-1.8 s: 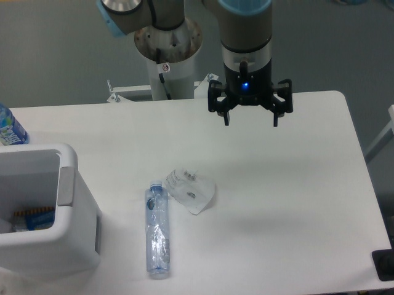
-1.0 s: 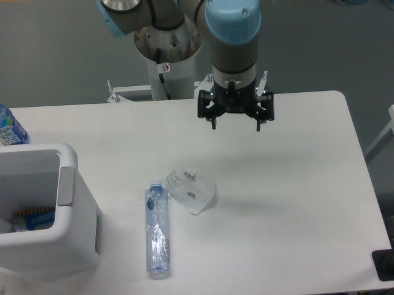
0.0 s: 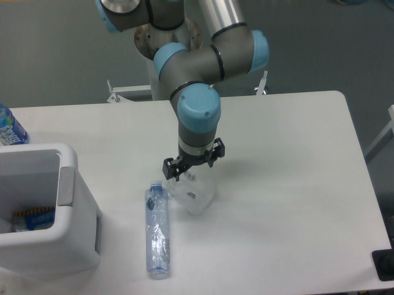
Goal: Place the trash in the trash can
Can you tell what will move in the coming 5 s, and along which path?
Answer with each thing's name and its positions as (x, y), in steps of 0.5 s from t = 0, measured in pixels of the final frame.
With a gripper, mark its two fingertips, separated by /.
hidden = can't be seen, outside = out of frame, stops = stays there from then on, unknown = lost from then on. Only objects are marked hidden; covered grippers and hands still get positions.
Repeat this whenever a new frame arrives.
crumpled white plastic wrapper: (191, 191) (191, 191) (195, 194) (199, 197) (214, 203) (225, 210) (181, 212) (97, 211) (36, 205) (23, 207) (27, 213)
gripper: (207, 165)/(176, 177) (202, 167)/(172, 180) (196, 171)/(175, 180) (193, 173)/(184, 177) (203, 178)/(197, 181) (218, 189)/(211, 192) (186, 187)/(177, 189) (102, 185)/(89, 186) (28, 176)/(14, 174) (40, 166)/outside (131, 178)/(80, 184)

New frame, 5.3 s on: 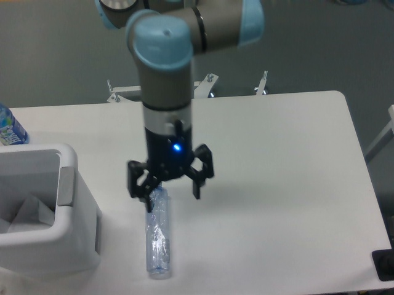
clear plastic bottle: (158, 230) (158, 230) (158, 230) (158, 230) (158, 230) (158, 230) (158, 230) (158, 230) (158, 230) (168, 231) (182, 232)
gripper: (197, 195)/(153, 208) (208, 223)/(168, 228) (198, 239)/(161, 244) (185, 255)/(148, 261) (176, 261)/(140, 266) (177, 263)/(142, 269) (172, 264)/(144, 268) (172, 264)/(149, 267) (171, 264)/(150, 267) (172, 264)/(150, 267) (197, 263)/(175, 266)

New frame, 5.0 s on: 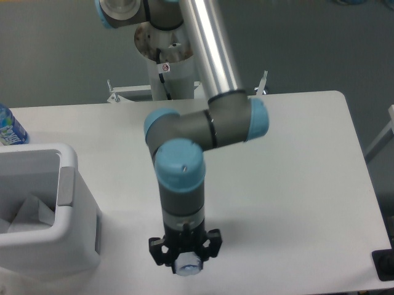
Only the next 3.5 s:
clear plastic bottle: (182, 232) (192, 227) (164, 208) (94, 198) (35, 189) (28, 200) (28, 207) (27, 208)
gripper: (197, 263)/(175, 266) (231, 260)/(202, 269) (184, 239)/(148, 246) (109, 224)/(69, 228) (22, 218)/outside outside (12, 226)/outside (152, 214)/(98, 230)

